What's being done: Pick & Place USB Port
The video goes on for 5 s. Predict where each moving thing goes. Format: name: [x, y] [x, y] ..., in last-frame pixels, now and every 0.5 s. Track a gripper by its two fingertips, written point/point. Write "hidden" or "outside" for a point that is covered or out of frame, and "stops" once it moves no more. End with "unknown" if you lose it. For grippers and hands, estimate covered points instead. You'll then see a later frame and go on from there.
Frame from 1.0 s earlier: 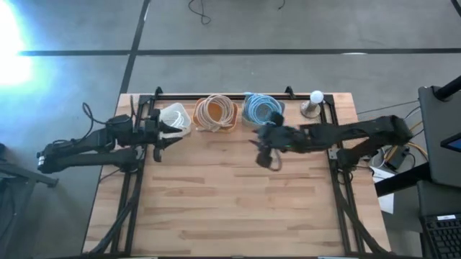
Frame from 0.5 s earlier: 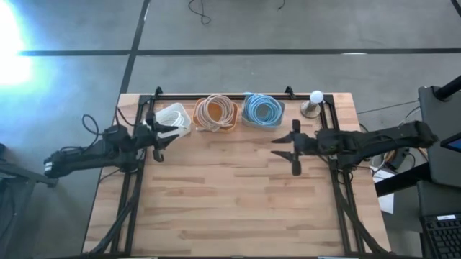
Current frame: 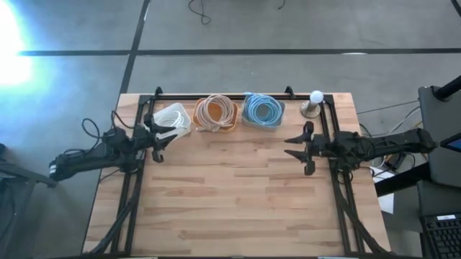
robot's right gripper: [284, 150]/[284, 142] [290, 153]/[289, 145] [295, 160]/[294, 151] [298, 161]/[296, 152] [292, 155]/[292, 147] stops

